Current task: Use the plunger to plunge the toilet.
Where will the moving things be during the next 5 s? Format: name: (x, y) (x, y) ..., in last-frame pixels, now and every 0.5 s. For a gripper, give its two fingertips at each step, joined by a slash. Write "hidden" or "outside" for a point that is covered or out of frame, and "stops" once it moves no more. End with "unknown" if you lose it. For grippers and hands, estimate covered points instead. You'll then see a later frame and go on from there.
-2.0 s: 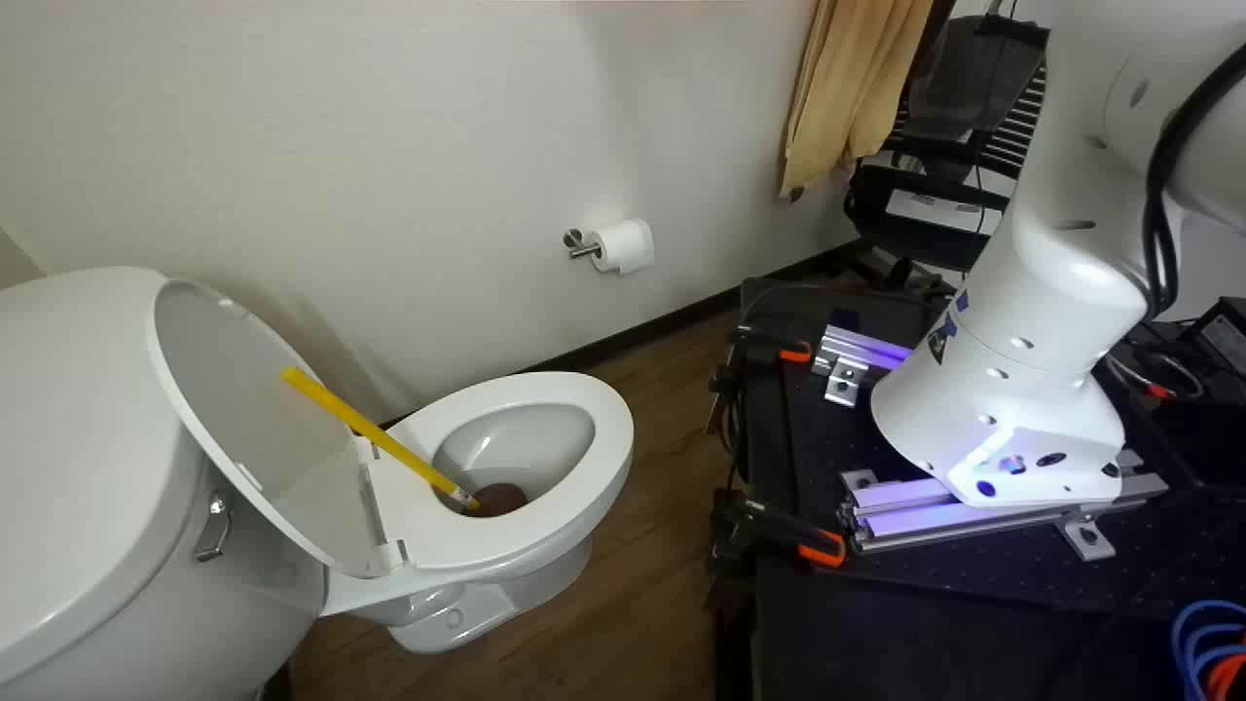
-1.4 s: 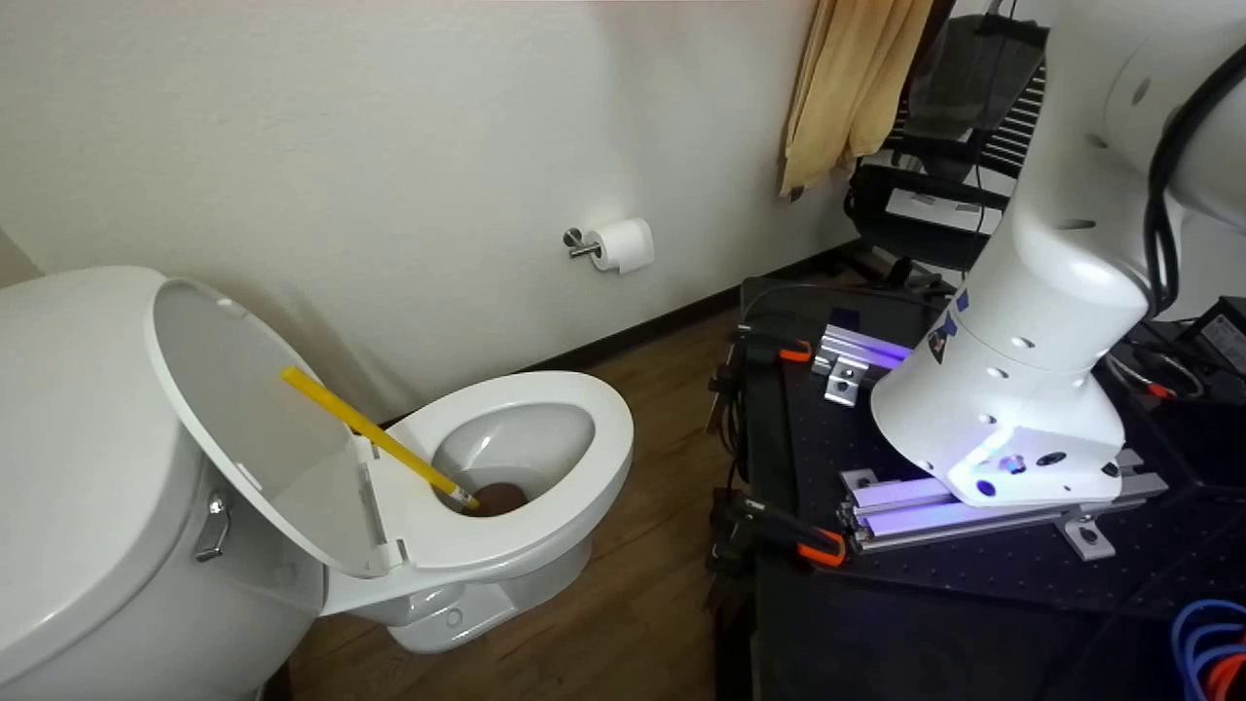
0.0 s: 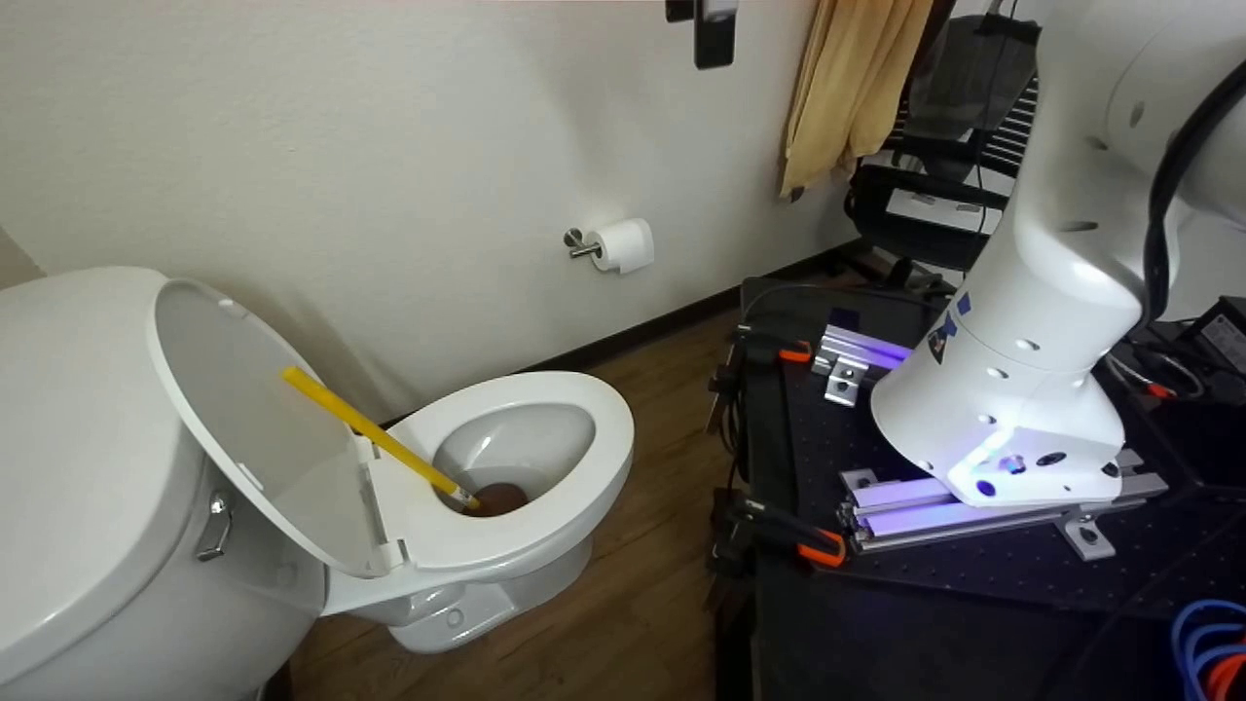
gripper: (676, 15)/(707, 57) (640, 30)/(661, 75) (514, 178)/(500, 241) (468, 220)/(435, 279) (445, 232)/(401, 291) (378, 279)/(313, 332) (357, 298)/(292, 352) (372, 313)/(339, 375) (339, 344)/(307, 404) (323, 349)/(293, 410) (336, 364)/(313, 421)

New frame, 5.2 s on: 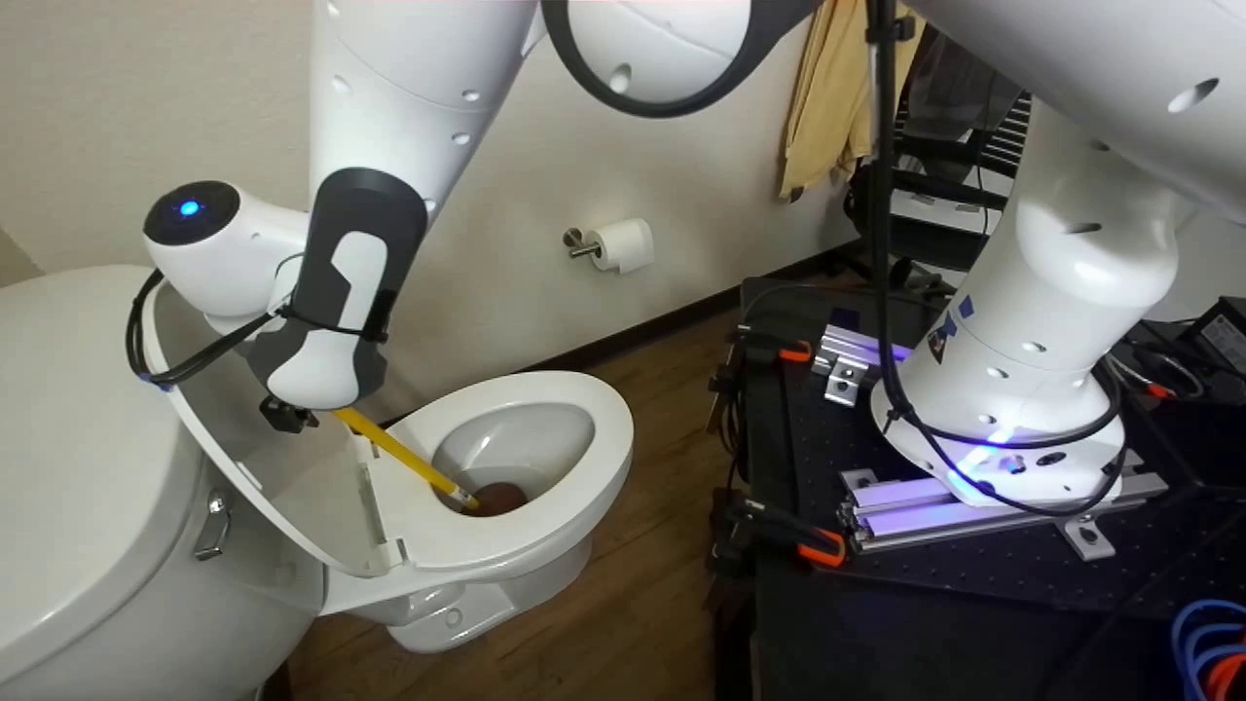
yellow-handled plunger: (403, 452) (403, 452) (406, 438) (427, 421) (453, 415) (450, 417) (443, 427) (436, 437) (432, 439) (441, 409) (435, 426)
gripper: (334, 365)/(311, 421) (323, 386)/(310, 414) (324, 387)/(315, 402) (374, 327)/(362, 338) (437, 336)/(422, 341) (443, 323)/(427, 327) (418, 304)/(399, 309) (416, 373)/(399, 382) (390, 343)/(373, 351) (415, 293)/(398, 297) (418, 295)/(400, 299)

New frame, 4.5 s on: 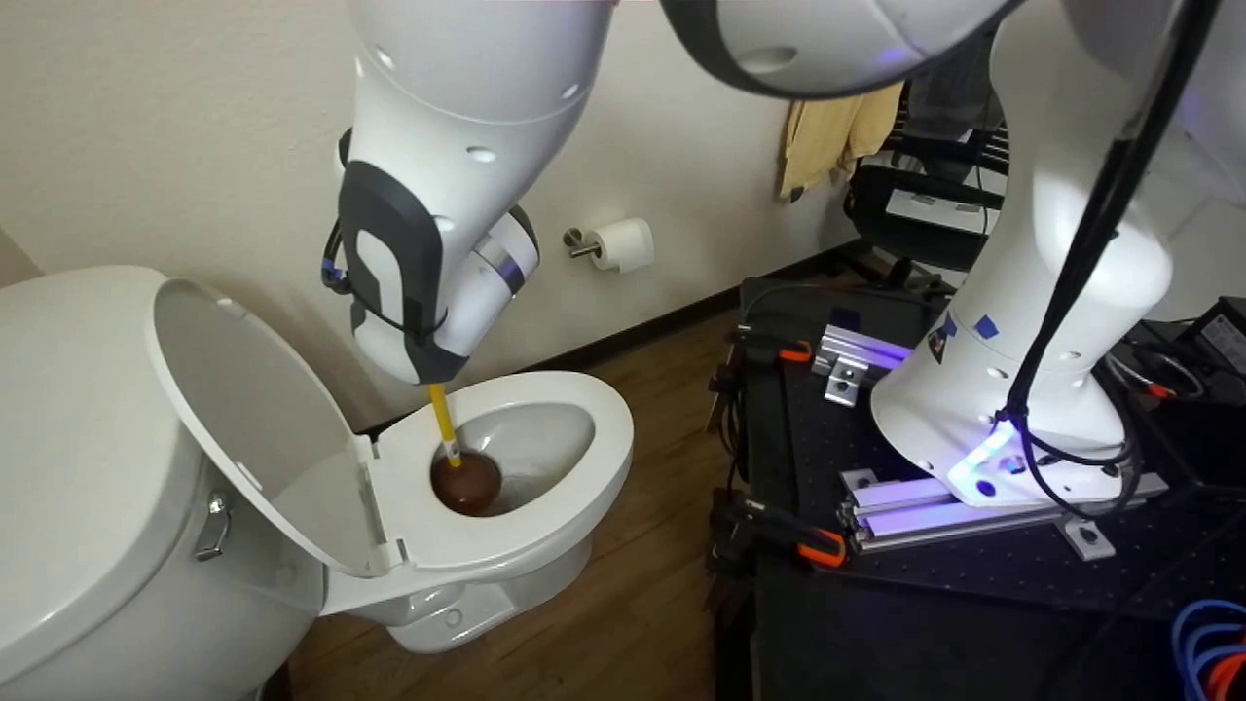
yellow-handled plunger: (442, 407) (434, 427) (424, 440) (421, 429) (440, 396) (446, 414) (433, 433) (426, 428) (435, 408) (443, 391) (440, 395)
gripper: (417, 290)/(400, 294) (416, 301)/(398, 306) (380, 369)/(364, 379) (376, 347)/(360, 355) (421, 268)/(404, 271) (435, 293)/(417, 295) (403, 363)/(387, 371) (375, 357)/(359, 366) (411, 304)/(394, 308) (449, 253)/(432, 254) (427, 285)/(409, 288)

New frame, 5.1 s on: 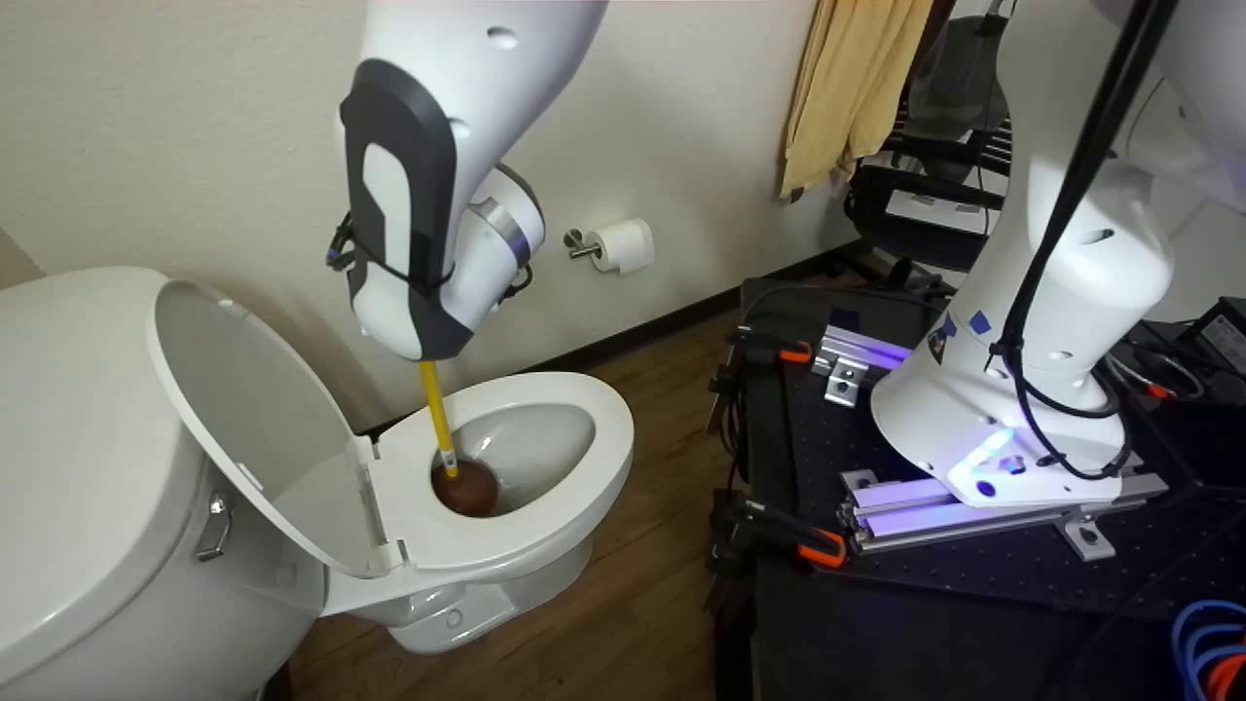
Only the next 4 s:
yellow-handled plunger: (438, 407) (427, 431) (434, 417) (446, 394) (454, 384) (440, 411) (435, 421) stops
gripper: (420, 300)/(402, 304) (391, 361)/(375, 369) (385, 345)/(369, 352) (430, 261)/(414, 263) (458, 235)/(441, 235) (423, 341)/(405, 346) (410, 355)/(394, 362) (399, 353)/(382, 360) (395, 355)/(378, 363)

